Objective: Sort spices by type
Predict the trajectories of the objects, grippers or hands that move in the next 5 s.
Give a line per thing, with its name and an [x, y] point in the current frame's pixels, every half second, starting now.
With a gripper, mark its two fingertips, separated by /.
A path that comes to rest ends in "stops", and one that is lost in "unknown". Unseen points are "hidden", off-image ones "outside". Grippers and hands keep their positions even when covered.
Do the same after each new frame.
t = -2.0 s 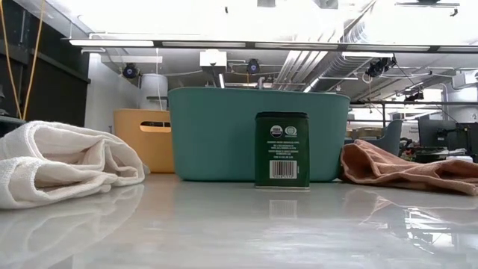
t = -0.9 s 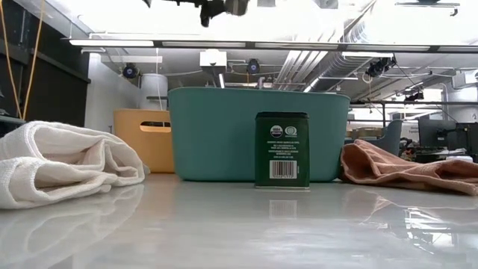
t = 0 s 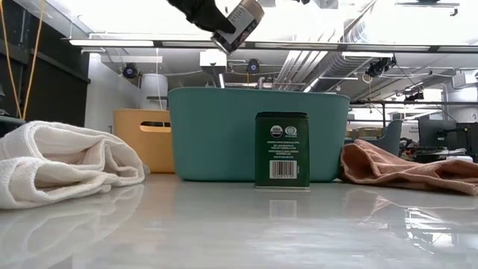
spice jar with white label: [238, 26] [236, 27] [236, 29] [239, 26] [240, 24] [240, 24] [258, 39] [308, 84] hidden hidden hidden
robot's left gripper: [233, 36]/[234, 33] [233, 35]/[233, 34] [232, 35]/[233, 35] [232, 35]/[233, 35] [235, 31]/[235, 31] [234, 32]/[234, 32] [220, 42]/[224, 43] [196, 63]/[208, 45] [187, 63]/[200, 36] stops
robot's right gripper: outside outside/[268, 2] outside/[258, 14] [252, 2]/[259, 16] outside/[250, 14] [240, 8]/[246, 20] [251, 18]/[257, 27] [301, 78]/[308, 78] [302, 119]/[313, 121] [302, 136]/[315, 136] [303, 135]/[318, 135]

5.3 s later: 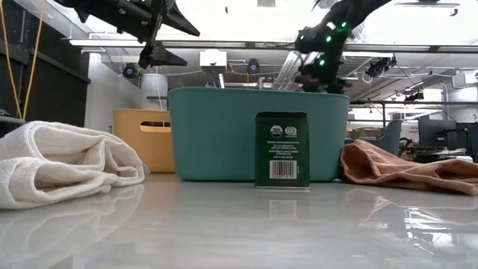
robot's left gripper: [187, 64]/[199, 37] [188, 64]/[199, 37] [188, 62]/[200, 35] [188, 63]/[200, 35] [188, 63]/[200, 35] [188, 63]/[200, 35] [180, 63]/[193, 36] [94, 94]/[126, 93] [66, 106]/[102, 107] [47, 110]/[85, 112] [48, 117]/[86, 118]
robot's right gripper: [308, 113]/[324, 112] [356, 115]/[372, 116] [366, 127]/[367, 127] [371, 135]/[372, 135] [369, 141]/[369, 141] [367, 140]/[367, 140] [359, 125]/[359, 125] [341, 104]/[341, 104] [338, 102]/[338, 102] stops

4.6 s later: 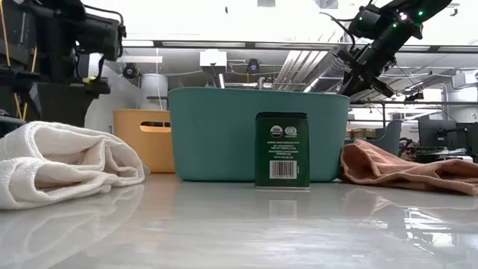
robot's left gripper: [42, 115]/[81, 117] [48, 118]/[87, 120] [46, 125]/[84, 131] [47, 134]/[86, 137] [48, 131]/[87, 131] [47, 129]/[85, 129] [51, 132]/[89, 133] [51, 135]/[89, 137] [52, 139]/[88, 142] [60, 139]/[82, 140] [70, 106]/[89, 105]

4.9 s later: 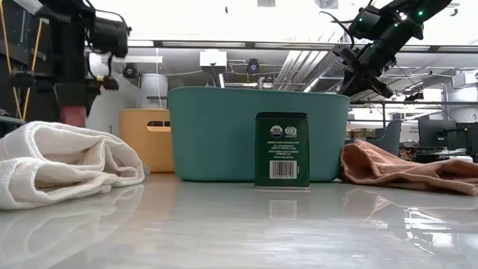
red spice container: [73, 121] [139, 67] [155, 113] [154, 127] [153, 140] [153, 140] [153, 140] [153, 140] [153, 140] hidden hidden
robot's left gripper: [61, 114]/[81, 114] [130, 62]/[144, 58] [152, 112]/[165, 112] [139, 122]/[154, 124] [138, 134]/[153, 136] [137, 133]/[155, 135] [137, 134]/[155, 136] [141, 133]/[158, 135] [139, 132]/[159, 135] [139, 124]/[163, 124] [183, 95]/[203, 82]

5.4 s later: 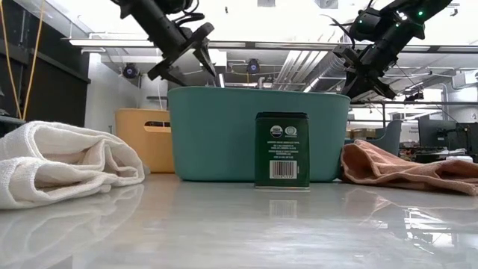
yellow plastic bin: [161, 140] [161, 140] [161, 140] [155, 141] [155, 141] [154, 141] [148, 141] [144, 141] stops
robot's left gripper: [195, 90]/[214, 77] [164, 104]/[165, 104] [123, 109]/[123, 109] [98, 106]/[98, 106] [125, 94]/[125, 94] [120, 120]/[120, 120] [103, 119]/[103, 119] [122, 104]/[122, 104] [170, 53]/[170, 53] [158, 9]/[158, 9] outside
robot's right gripper: [339, 102]/[339, 102] [339, 102]/[339, 102] [339, 102]/[339, 102] [339, 102]/[339, 102] [340, 102]/[340, 102] [340, 103]/[340, 103] [340, 103]/[340, 103] [340, 103]/[340, 103] [339, 63]/[339, 63] outside outside

